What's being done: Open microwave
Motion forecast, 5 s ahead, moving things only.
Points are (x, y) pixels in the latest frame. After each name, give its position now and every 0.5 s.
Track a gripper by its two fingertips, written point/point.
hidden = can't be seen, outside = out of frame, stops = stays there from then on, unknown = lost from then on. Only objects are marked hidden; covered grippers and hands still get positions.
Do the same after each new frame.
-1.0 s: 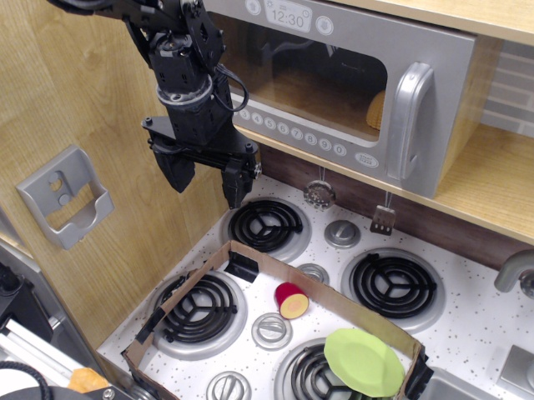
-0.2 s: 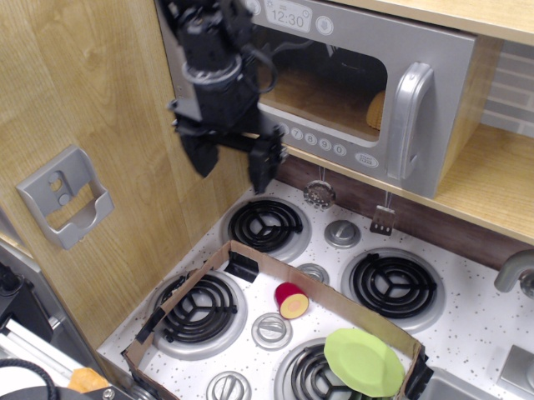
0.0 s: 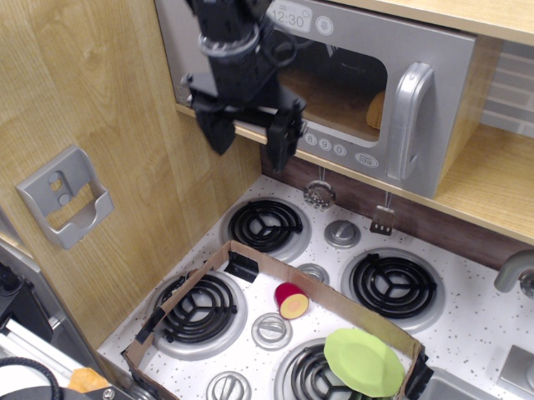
gray microwave door: (310, 87) (310, 87) (310, 87) (310, 87) (310, 87) (307, 91) (304, 94) (299, 99) (295, 102) stops
black robot gripper: (221, 154)/(278, 171) (283, 117)/(345, 136) (323, 107)/(388, 125) (351, 103)/(418, 118) (373, 100)/(426, 112) (360, 124)/(412, 136) (335, 137)/(402, 152) (328, 133)/(405, 149) (358, 189)/(453, 201) (480, 179)/(521, 193) (515, 163)/(532, 192)

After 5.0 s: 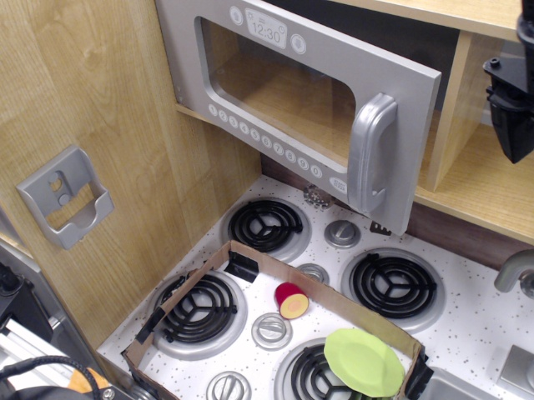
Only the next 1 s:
gray microwave door: (295, 102) (281, 110) (266, 119)
black robot gripper: (515, 163)/(532, 192) (435, 167)/(474, 195) (355, 171)/(414, 198)

